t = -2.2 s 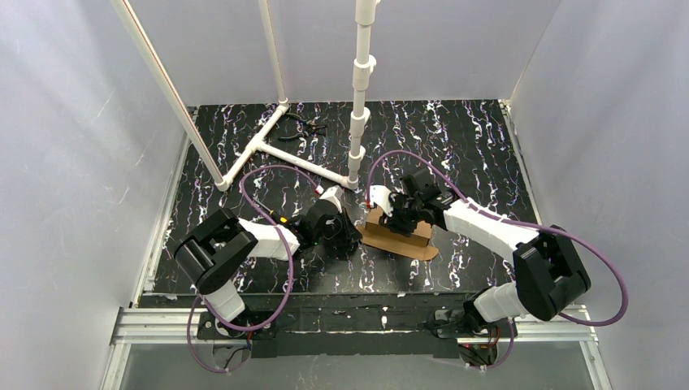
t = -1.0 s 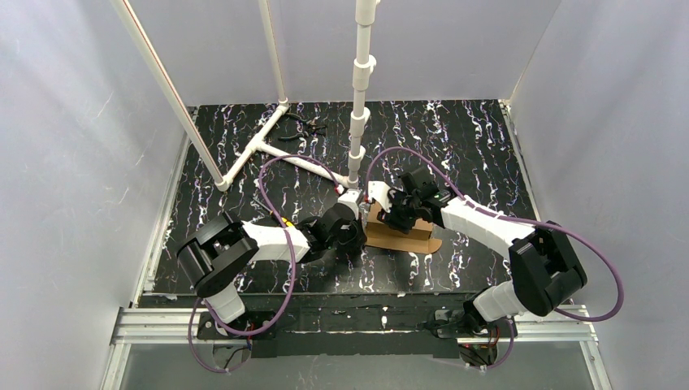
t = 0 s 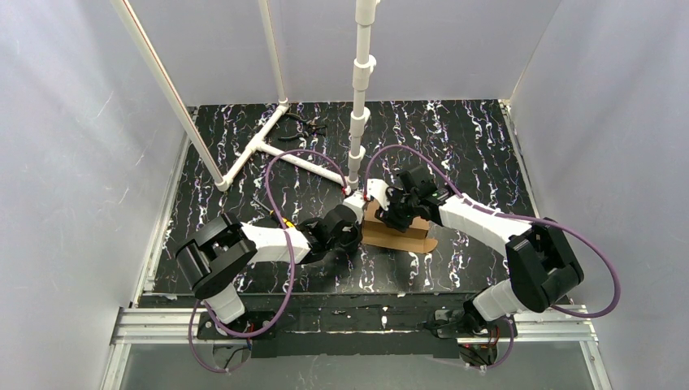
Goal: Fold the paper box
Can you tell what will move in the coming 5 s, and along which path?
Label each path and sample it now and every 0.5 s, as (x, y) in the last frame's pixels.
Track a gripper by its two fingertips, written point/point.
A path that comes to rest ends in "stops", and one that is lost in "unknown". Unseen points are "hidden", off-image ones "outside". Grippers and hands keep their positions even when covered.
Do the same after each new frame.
robot's left gripper: (360, 236)/(362, 237) (360, 239)/(361, 239) (352, 235)/(359, 237) (350, 233)/(358, 231) (356, 235)/(360, 234) (359, 233)/(361, 233) (360, 235)/(362, 235) (360, 237)/(362, 238) (361, 236)/(363, 237) (361, 234)/(363, 234) (366, 217)/(368, 217)

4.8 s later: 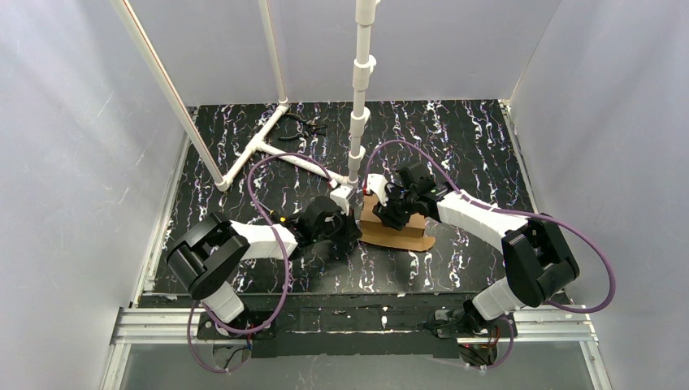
robot's left gripper: (360, 232)/(362, 233) (368, 214)/(370, 215) (343, 231)/(352, 231) (348, 237)/(358, 236) (356, 236)/(357, 235) stops

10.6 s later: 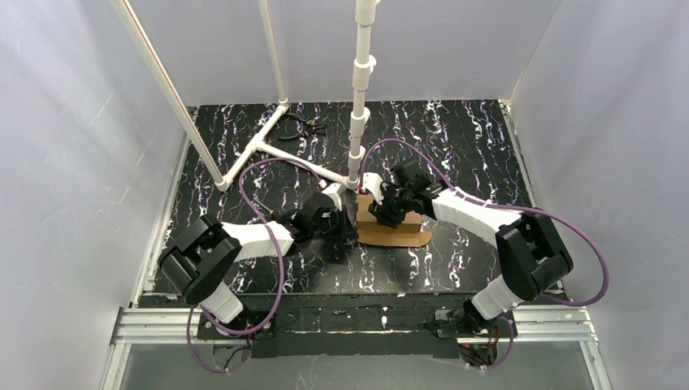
robot's left gripper: (358, 236)/(359, 236) (362, 225)/(363, 225) (346, 230)/(354, 229) (343, 243)/(353, 242) (352, 237)/(357, 236) stops

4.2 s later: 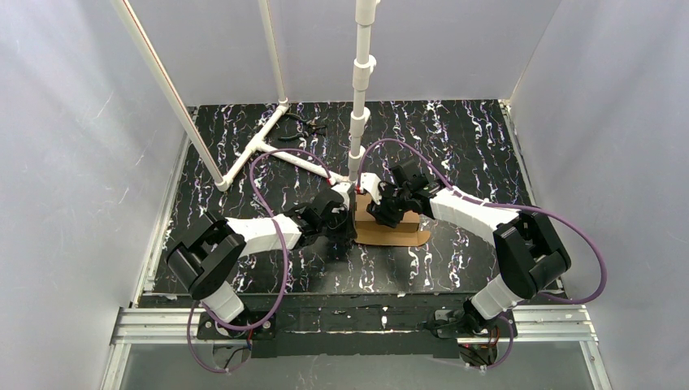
brown cardboard box: (390, 223) (390, 227) (391, 232) (391, 233) (391, 236) (390, 238) stops
robot's right gripper: (377, 223)/(381, 212) (377, 224)/(381, 212) (378, 234)/(383, 217) (391, 235)/(395, 217) (393, 219)/(408, 202) (388, 227)/(402, 211) stops

